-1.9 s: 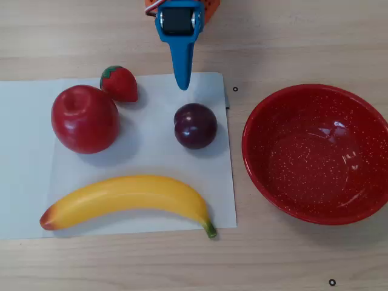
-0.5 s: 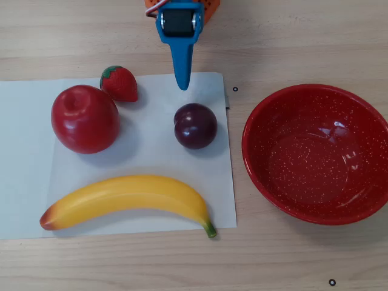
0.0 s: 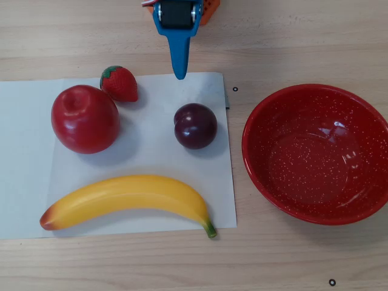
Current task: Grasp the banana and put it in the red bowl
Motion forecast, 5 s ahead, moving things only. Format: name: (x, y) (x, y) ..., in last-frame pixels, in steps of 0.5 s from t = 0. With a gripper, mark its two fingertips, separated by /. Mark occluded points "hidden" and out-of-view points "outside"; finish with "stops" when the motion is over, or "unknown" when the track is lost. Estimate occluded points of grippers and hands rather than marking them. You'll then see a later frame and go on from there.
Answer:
yellow banana: (128, 199) (128, 199) (128, 199) (128, 199) (128, 199) (128, 199) (128, 195) (128, 190) (125, 180) (118, 160) (133, 125)
blue robot gripper: (180, 79)/(180, 76) (161, 82)/(161, 78) (139, 95)/(141, 90) (136, 141)/(138, 116) (133, 187)/(136, 142) (130, 233)/(134, 169) (133, 222)/(136, 168) (137, 211)/(139, 167) (137, 198)/(138, 159) (131, 180)/(133, 142) (148, 149)/(149, 109)

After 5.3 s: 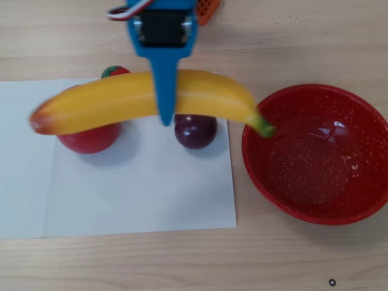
yellow banana: (152, 99) (312, 74) (320, 106) (323, 130) (321, 141) (318, 151) (315, 157) stops
blue robot gripper: (167, 126)/(167, 84) (333, 97)/(295, 59) (340, 126)/(303, 94) (330, 131)/(299, 106) (296, 100)/(277, 84) (261, 69)/(255, 62) (204, 44)/(203, 40) (186, 63)/(186, 58) (181, 88)/(181, 83) (179, 94)/(179, 89) (177, 90)/(177, 85)

